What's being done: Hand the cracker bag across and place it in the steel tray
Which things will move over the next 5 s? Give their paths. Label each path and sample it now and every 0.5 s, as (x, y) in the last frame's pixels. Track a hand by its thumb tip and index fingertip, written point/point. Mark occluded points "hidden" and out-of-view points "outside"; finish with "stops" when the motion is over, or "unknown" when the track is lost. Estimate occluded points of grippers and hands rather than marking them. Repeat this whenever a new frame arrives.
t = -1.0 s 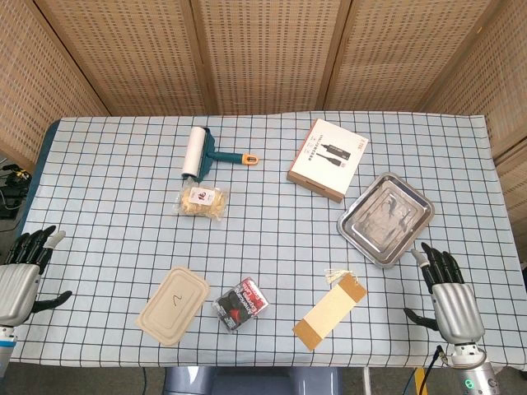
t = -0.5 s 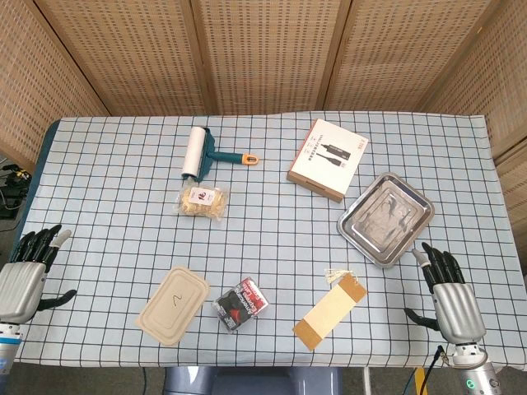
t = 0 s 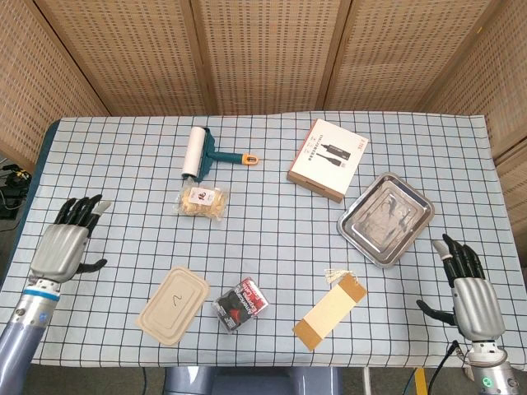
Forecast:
clear bag of crackers: (203, 201) (203, 201) (203, 201) (203, 201) (221, 202) (255, 213) (272, 221) stops
left robot hand: (106, 261)/(110, 202) (166, 235)/(180, 181) (184, 226)/(196, 183) (198, 218)/(207, 183) (218, 215)/(228, 182) (250, 227)/(267, 185) (251, 231)/(270, 182) (170, 238)/(179, 182) (94, 262)/(90, 203) (77, 276)/(68, 216) (80, 279)/(72, 219)
right robot hand: (417, 301)/(434, 242) (430, 294)/(451, 234) (438, 290)/(464, 230) (442, 290)/(469, 230) (442, 290)/(470, 230) (444, 290)/(471, 230) (444, 291)/(470, 231) (439, 292)/(462, 233) (407, 288)/(421, 227) (329, 263)/(327, 202) (278, 250)/(273, 195)

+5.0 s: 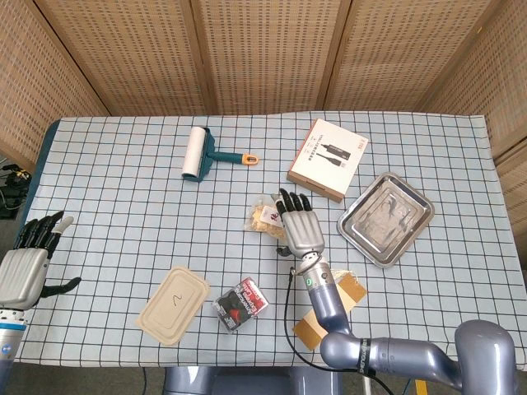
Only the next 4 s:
clear bag of crackers: (272, 221) (272, 221) (272, 221) (276, 221) (339, 181) (402, 201) (396, 213) (395, 219) (396, 220)
left robot hand: (80, 279)/(72, 219) (78, 278)/(69, 216) (75, 275)/(64, 214) (72, 273)/(60, 212) (70, 273)/(57, 211) (75, 276)/(63, 213) (76, 276)/(65, 214) (76, 278)/(67, 216) (79, 286)/(75, 225)
right robot hand: (278, 250)/(273, 195) (277, 251)/(273, 200) (279, 242)/(278, 202) (284, 238)/(282, 201) (351, 203)/(356, 165) (404, 217)/(416, 186) (400, 225)/(415, 188) (402, 227)/(420, 173) (400, 253)/(413, 195)

